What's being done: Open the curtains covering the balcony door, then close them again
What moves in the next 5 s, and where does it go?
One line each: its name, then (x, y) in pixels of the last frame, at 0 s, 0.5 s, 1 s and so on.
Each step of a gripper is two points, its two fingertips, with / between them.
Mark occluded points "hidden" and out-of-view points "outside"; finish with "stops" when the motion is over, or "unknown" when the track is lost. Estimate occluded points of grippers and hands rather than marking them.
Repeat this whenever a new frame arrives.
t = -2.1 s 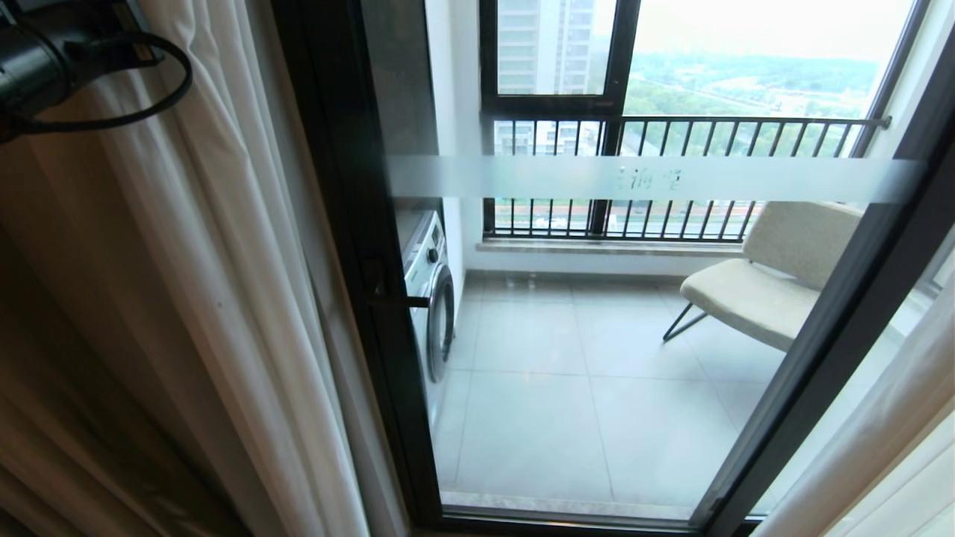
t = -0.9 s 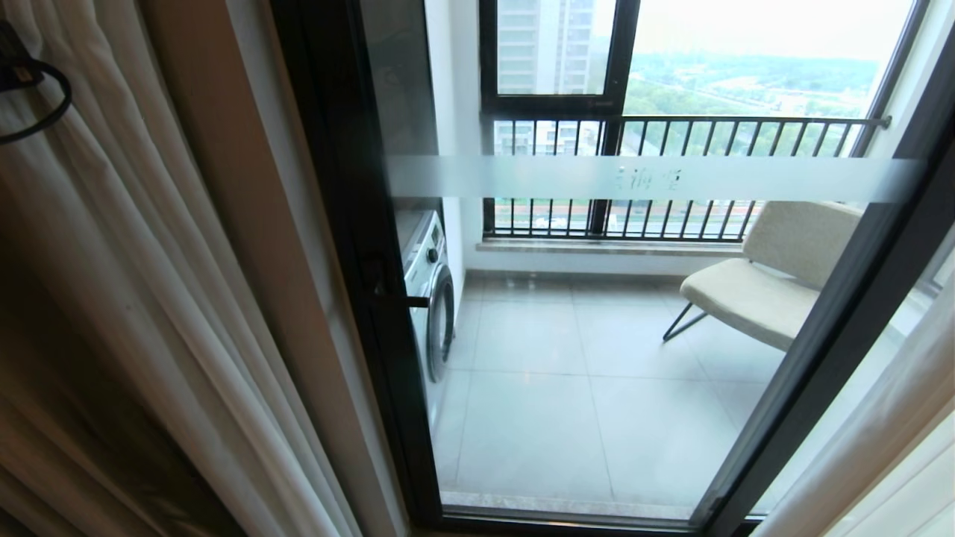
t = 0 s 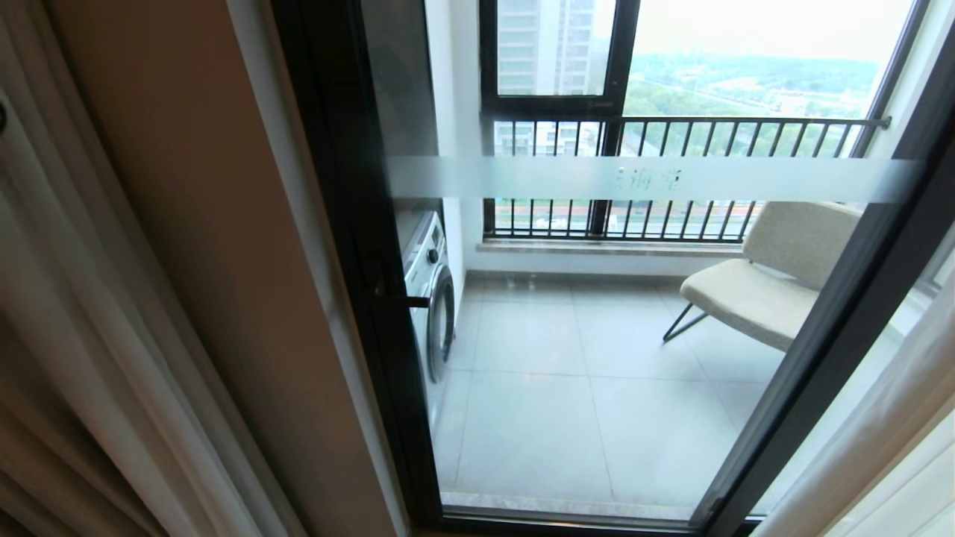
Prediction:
beige curtain: (101, 343) (110, 328) (112, 331) (116, 322) (121, 314) (122, 312) stops
left gripper: outside (39, 63)/(27, 72) (49, 27)/(36, 36) outside outside outside outside outside outside outside (61, 425)/(57, 439)

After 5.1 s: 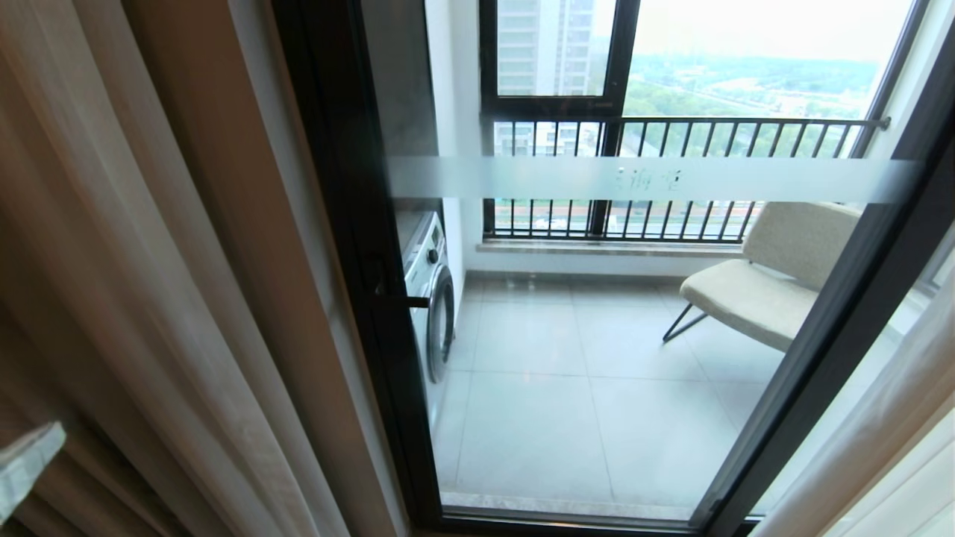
beige curtain: (128, 310) (128, 310) (128, 310) (128, 310) (128, 310) (128, 310) (128, 310) (128, 311) (120, 318) (113, 326) (101, 351)
beige curtain: (892, 450) (892, 450) (892, 450) (892, 450) (892, 450) (892, 450) (892, 450) (892, 450) (887, 436) (882, 422) (868, 388)
left gripper: (61, 425)/(57, 439) (87, 531)/(43, 533) outside outside outside outside outside outside outside outside outside

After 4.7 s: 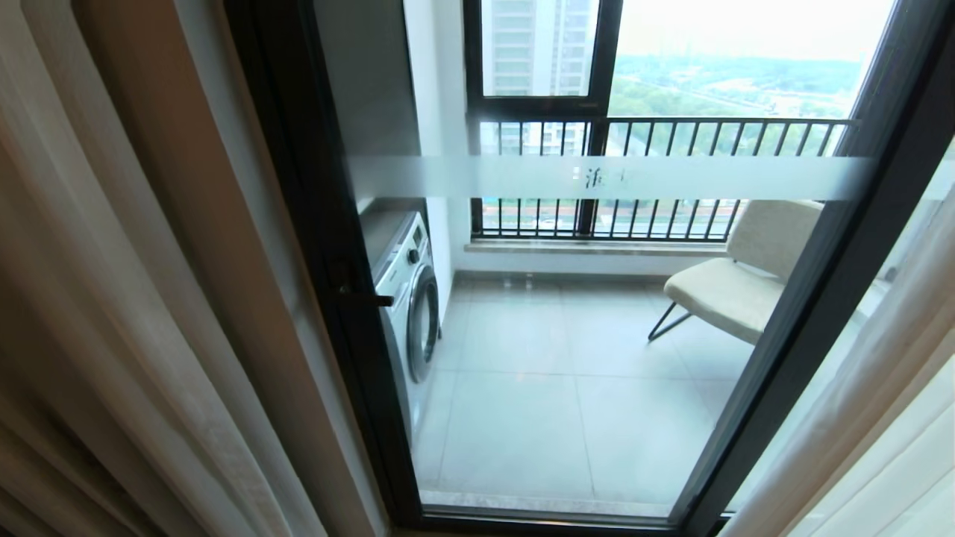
beige curtain: (110, 328) (97, 362) (84, 395) (76, 419) (72, 433) stops
beige curtain: (880, 418) (863, 373) (845, 328) (822, 308) (809, 295) stops

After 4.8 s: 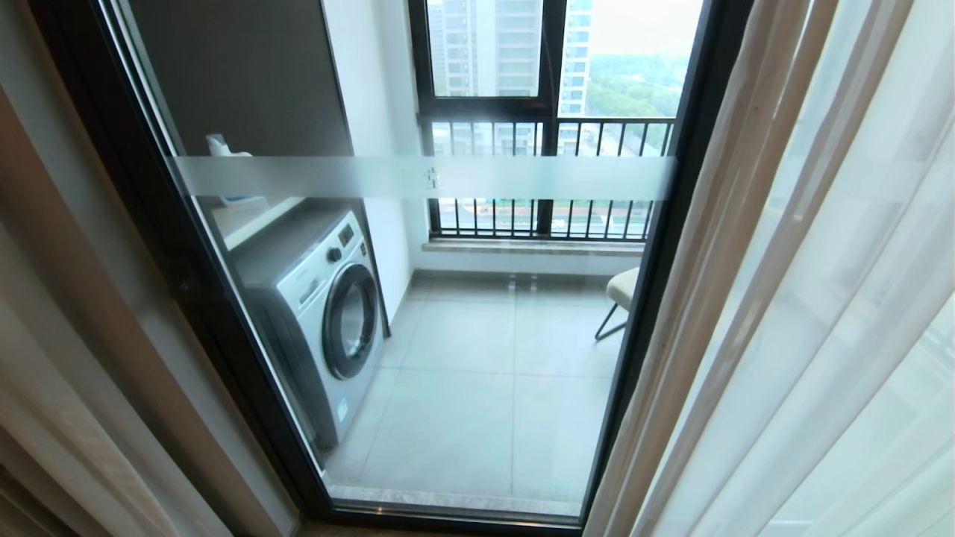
beige curtain: (809, 295) (809, 295) (809, 295) (809, 295) (809, 295) (809, 295) (808, 295) (809, 296) (817, 300) (830, 308) (843, 315)
right gripper: outside outside outside (786, 163)/(857, 136) (739, 120)/(820, 103) (709, 95)/(788, 88) (698, 88)/(750, 87) (722, 90)/(742, 88) (771, 88)/(782, 84) (826, 85)/(837, 80) (881, 82)/(893, 76)

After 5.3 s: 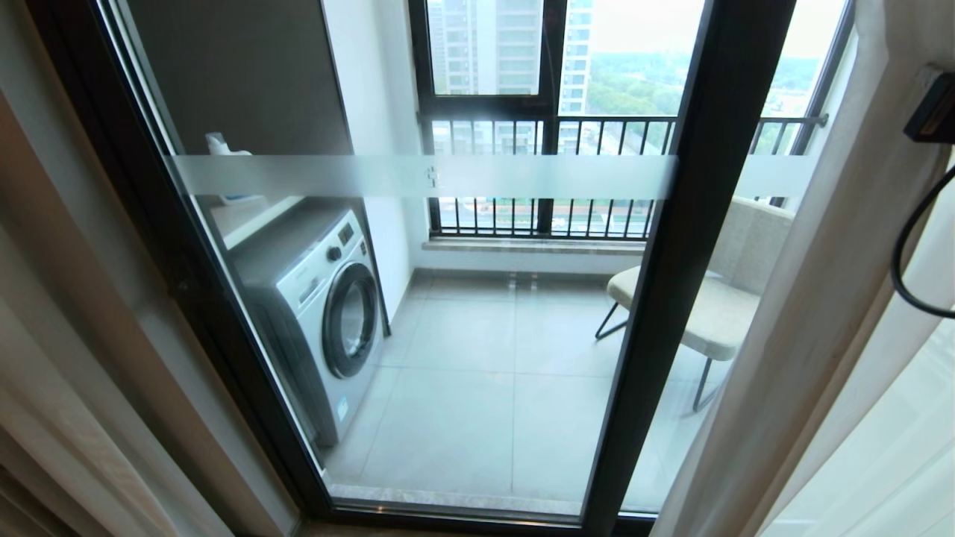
beige curtain: (72, 433) (72, 433) (72, 433) (72, 433) (71, 434) (68, 442) (62, 458) (56, 472) (49, 484) (42, 496) (36, 504)
beige curtain: (851, 319) (853, 321) (854, 323) (854, 324) (854, 324) (852, 324) (846, 325) (840, 322) (835, 314) (830, 305) (838, 312)
right gripper: (910, 81)/(922, 75) (921, 79)/(933, 73) (928, 78)/(940, 72) (928, 78)/(940, 72) (931, 78)/(942, 72) (939, 79)/(949, 73) (943, 84)/(951, 78) (946, 87)/(953, 81) outside outside outside

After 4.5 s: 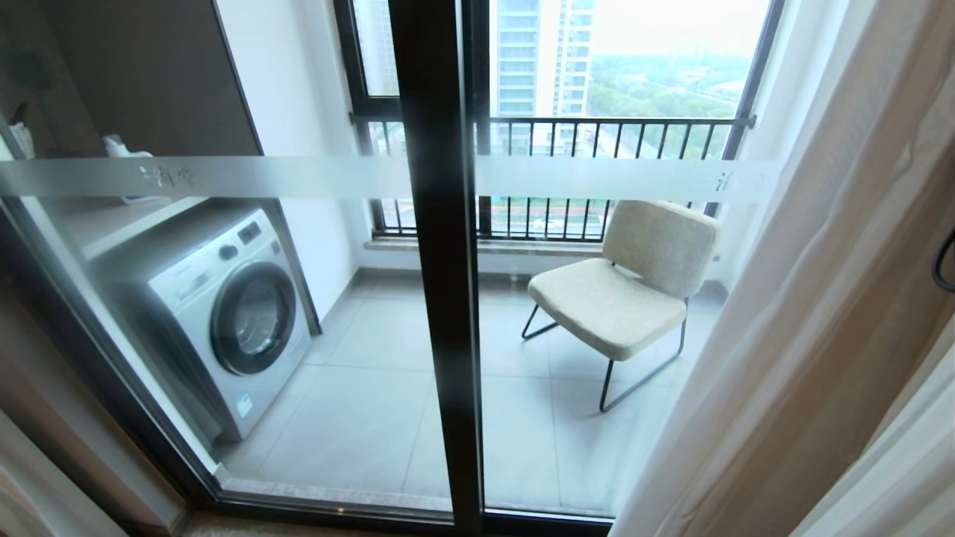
beige curtain: (42, 497) (35, 504) (29, 512) (22, 519) (12, 527) hidden hidden hidden hidden hidden hidden
beige curtain: (830, 304) (838, 313) (847, 321) (854, 328) (848, 331) (855, 346) (858, 348) (860, 347) (872, 384) (890, 423) (894, 425)

